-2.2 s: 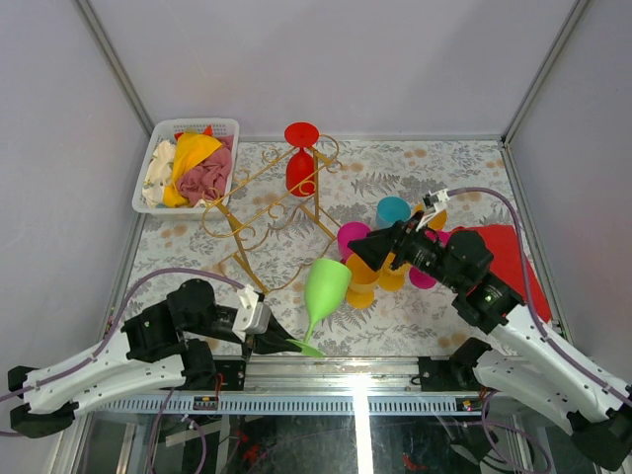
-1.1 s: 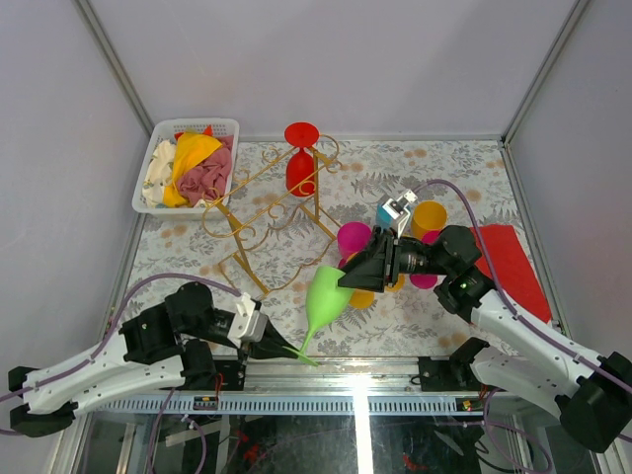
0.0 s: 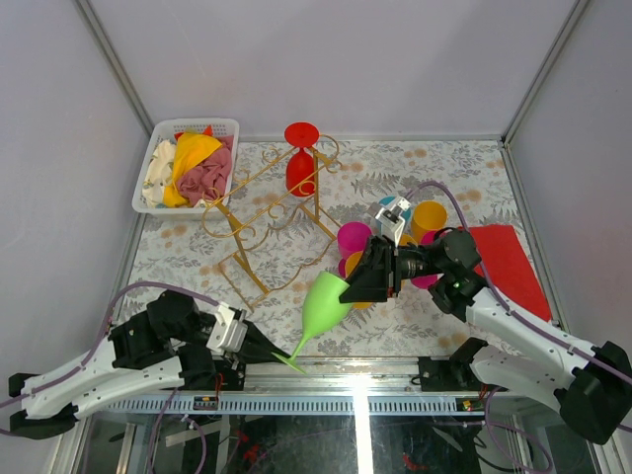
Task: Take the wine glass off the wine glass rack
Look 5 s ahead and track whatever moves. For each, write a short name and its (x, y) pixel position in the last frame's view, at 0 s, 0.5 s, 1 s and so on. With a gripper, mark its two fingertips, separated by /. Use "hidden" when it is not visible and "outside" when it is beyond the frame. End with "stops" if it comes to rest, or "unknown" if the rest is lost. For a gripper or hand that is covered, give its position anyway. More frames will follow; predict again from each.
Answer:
green plastic wine glass: (322, 311) (322, 315) (319, 308) (307, 308) (320, 291) (322, 281) stops
robot's left gripper: (295, 360)/(295, 360) (298, 347)/(295, 359) (295, 323)/(289, 369) (284, 297)/(290, 340) (269, 280)/(286, 311) (262, 275)/(279, 306) (260, 275)/(278, 305) (262, 269)/(282, 297) (278, 235)/(310, 259) (262, 176)/(301, 192) (254, 129)/(284, 131)
robot's right gripper: (340, 300)/(337, 295) (341, 307)/(341, 307) (332, 302)/(332, 302) (307, 309)/(307, 309) (315, 298)/(315, 298) (313, 286)/(313, 286) (310, 286)/(314, 281) (307, 280)/(317, 269) (323, 268)/(345, 251) (325, 265)/(354, 246) (326, 266)/(358, 243)

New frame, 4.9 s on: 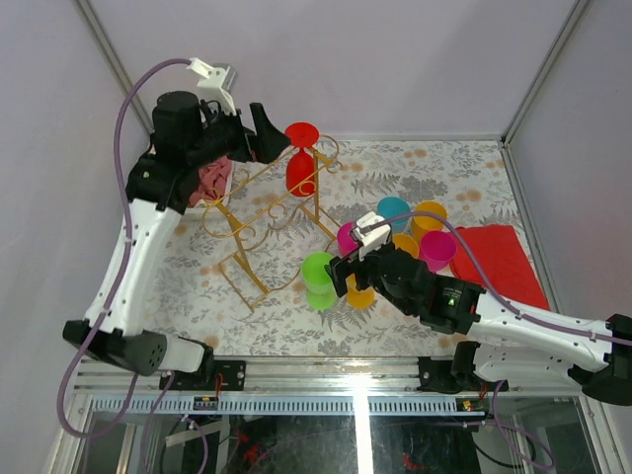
red plastic wine glass: (301, 161) (301, 161) (301, 161) (297, 153) (292, 144) (291, 139) (288, 137) (272, 131) (236, 130) (161, 161) (154, 210)
robot's left gripper: (255, 132)/(286, 136) (271, 128)/(291, 121) (279, 128)/(292, 122) (287, 128)/(290, 127) (289, 120)/(289, 120) (288, 115)/(288, 115) (286, 115)/(286, 115) (279, 108)/(279, 108) (240, 100)/(240, 100) (156, 138)/(156, 138) (162, 199)/(162, 199)

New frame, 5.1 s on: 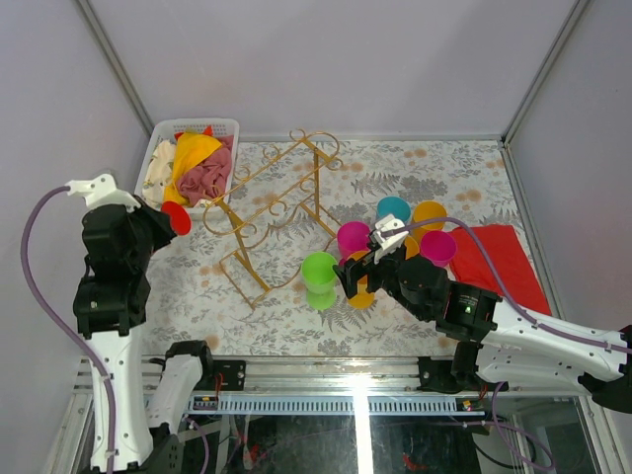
red plastic wine glass: (156, 221) (188, 254) (230, 289) (261, 316) (271, 309) (282, 303) (290, 291) (299, 277) (307, 263) (304, 265) (301, 268)
robot's left gripper: (168, 213)/(168, 213) (201, 250)/(201, 250) (243, 288)/(243, 288) (269, 328)/(269, 328) (286, 311)/(286, 311) (289, 306)/(289, 306) (288, 306)/(288, 306) (288, 295)/(293, 308) (297, 288)/(300, 295) (302, 291)/(302, 291) (302, 295)/(302, 295)
robot's right gripper: (334, 265)/(366, 244) (334, 265)/(367, 245) (322, 270)/(353, 249) (309, 288)/(331, 260) (304, 313)/(317, 282) (295, 316)/(299, 301) (294, 309)/(294, 309) (305, 294)/(305, 294) (314, 283)/(314, 283) (314, 284)/(314, 284) (313, 293)/(318, 277)

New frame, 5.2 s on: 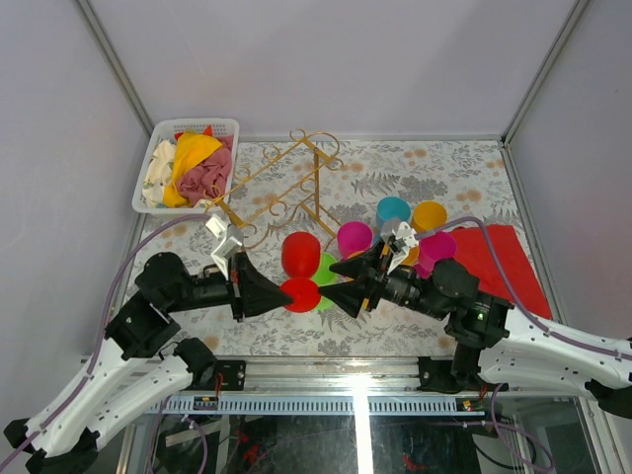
red plastic wine glass: (300, 270) (305, 280) (311, 291) (313, 297) (314, 305) (312, 306) (313, 308) (313, 309) (315, 305) (324, 308) (336, 313)
robot's left gripper: (297, 299)/(297, 299) (286, 330)/(286, 330) (286, 339)/(286, 339) (284, 347)/(284, 347) (283, 349)/(283, 349) (280, 352)/(280, 352) (280, 353)/(280, 353) (280, 353)/(280, 354) (281, 346)/(275, 364) (278, 328)/(274, 350) (278, 310)/(278, 333)
robot's right gripper: (319, 287)/(330, 266) (338, 255)/(362, 244) (356, 233)/(374, 231) (337, 264)/(337, 254) (330, 294)/(326, 284) (328, 296)/(325, 287) (328, 293)/(326, 290) (328, 293)/(328, 292) (326, 293)/(326, 293) (315, 328)/(315, 327) (330, 326)/(330, 325)

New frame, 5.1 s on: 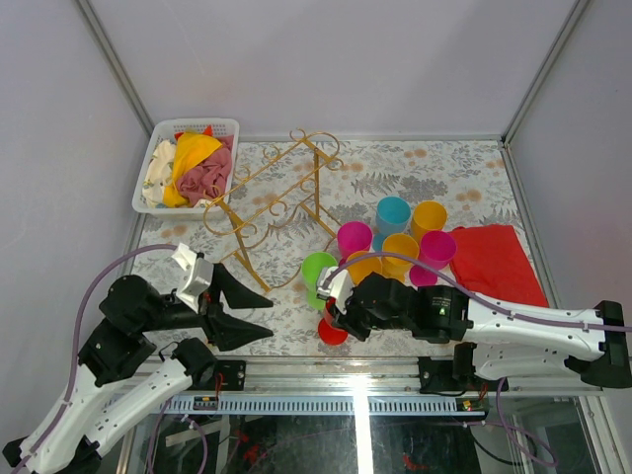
robot's left gripper: (278, 308)/(278, 331) (277, 297)/(276, 335) (280, 292)/(281, 334) (280, 290)/(280, 333) (279, 291)/(280, 333) (279, 290)/(280, 333) (278, 290)/(280, 333) (279, 266)/(284, 309) (279, 203)/(306, 230) (194, 178)/(234, 178) (154, 204)/(193, 190)
robot's right gripper: (331, 323)/(331, 322) (333, 320)/(334, 319) (335, 320)/(335, 319) (336, 320)/(336, 319) (336, 321)/(336, 320) (335, 319)/(336, 317) (335, 318)/(336, 314) (334, 306)/(339, 297) (347, 269)/(371, 250) (385, 241)/(422, 231) (437, 198)/(477, 199)

